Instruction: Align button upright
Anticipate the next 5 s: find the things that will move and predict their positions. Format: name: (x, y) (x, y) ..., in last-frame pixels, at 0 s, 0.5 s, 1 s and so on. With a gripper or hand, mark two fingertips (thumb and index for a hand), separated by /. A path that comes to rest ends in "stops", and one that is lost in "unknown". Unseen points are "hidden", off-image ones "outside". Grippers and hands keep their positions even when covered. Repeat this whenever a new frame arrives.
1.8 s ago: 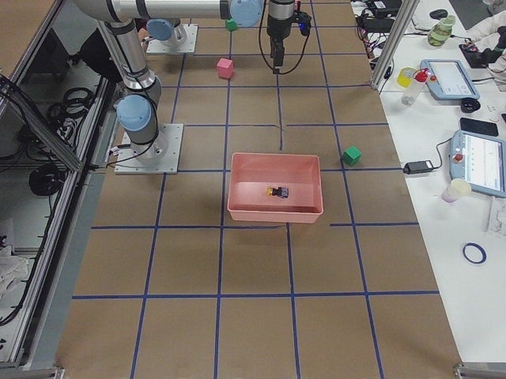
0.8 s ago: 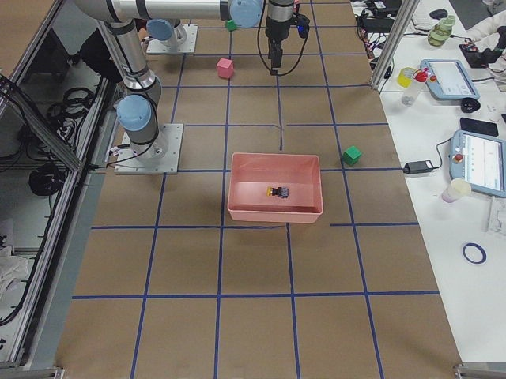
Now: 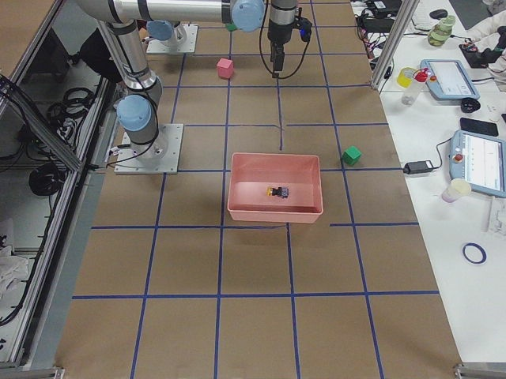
yellow-capped push button: (277, 192) (277, 192) (277, 192) (277, 192) (277, 192) (277, 192) (277, 192) (277, 192) (279, 190) (282, 185) (285, 180)
robot's right gripper: (273, 63)/(275, 78) (280, 79)/(279, 96) (283, 108)/(282, 126) (283, 131)/(281, 150) (286, 149)/(285, 168) (287, 163)/(285, 183) (278, 177)/(274, 196) (274, 180)/(271, 198) (273, 182)/(270, 200) (270, 188)/(269, 197) (273, 182)/(271, 190)

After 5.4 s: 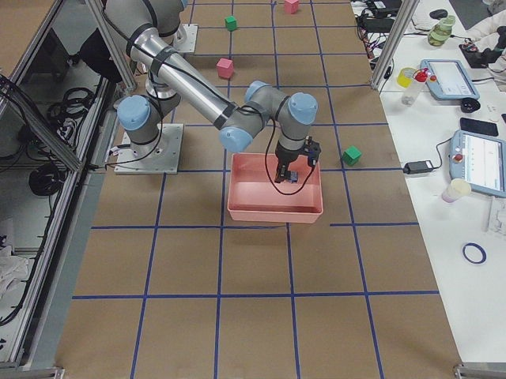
yellow-capped push button: (288, 176) (298, 136) (308, 98) (304, 83) (300, 71) (297, 72) (295, 74) (293, 78) stops
robot's right gripper: (279, 174)/(277, 182) (299, 135)/(300, 143) (299, 97)/(301, 104) (296, 79)/(297, 85) (292, 72)/(292, 78) (287, 70)/(287, 76) (288, 74)/(288, 80) (288, 76)/(287, 83) (289, 68)/(289, 80) (287, 59)/(286, 73) (276, 53)/(277, 69)

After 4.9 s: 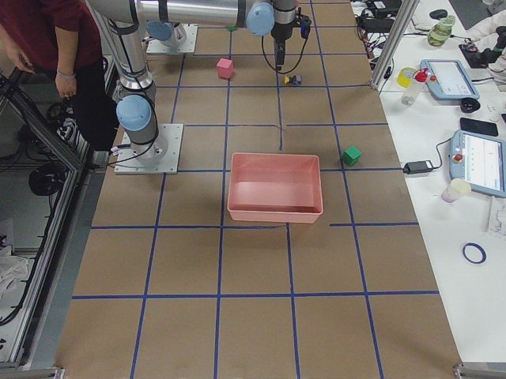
hand on the right: (61, 95)/(66, 99) (38, 135)/(38, 140) (17, 171)/(13, 178) outside outside outside outside outside outside outside outside
robot's left gripper: outside outside outside outside outside outside outside outside outside outside/(265, 1) outside/(271, 2)
robot's right gripper: (278, 55)/(278, 70) (264, 47)/(265, 62) (264, 51)/(264, 65) (265, 48)/(265, 64) (264, 48)/(264, 63) (264, 48)/(264, 63) (264, 48)/(264, 63) (265, 48)/(264, 63) (264, 49)/(264, 64) stops

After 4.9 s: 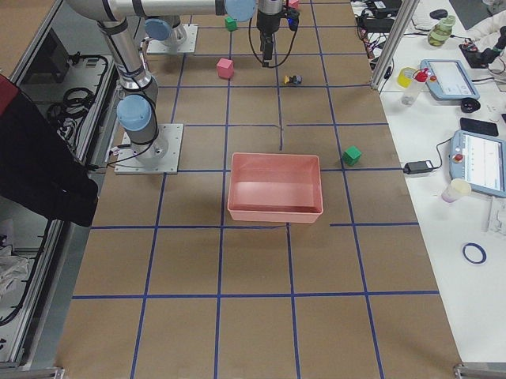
robot's left gripper: outside/(271, 0) (273, 14)/(273, 25) (275, 41)/(276, 51) (278, 62)/(279, 72) (279, 73)/(279, 83) (279, 77)/(279, 88) (279, 79)/(278, 89) (278, 79)/(278, 90) (283, 76)/(283, 87) (289, 73)/(288, 83) (290, 74)/(290, 83)

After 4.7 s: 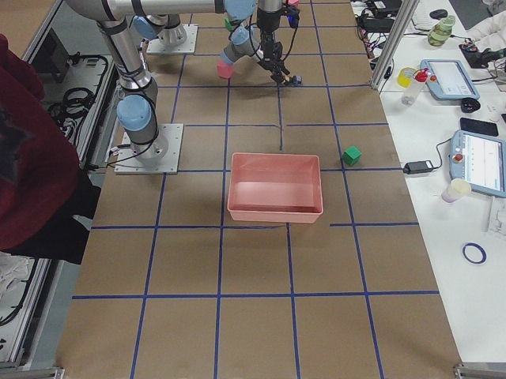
yellow-capped push button: (293, 80) (295, 76) (297, 73) (296, 71) (287, 72) (277, 73) (275, 75) stops
robot's left gripper: (289, 73)/(289, 83) (291, 76)/(290, 82) (294, 73)/(294, 78) (294, 66)/(295, 71) (276, 69)/(280, 72) (274, 70)/(279, 73) (274, 73)/(279, 76) (273, 75)/(278, 78) (274, 67)/(285, 73) (272, 34)/(283, 41) outside/(259, 3)

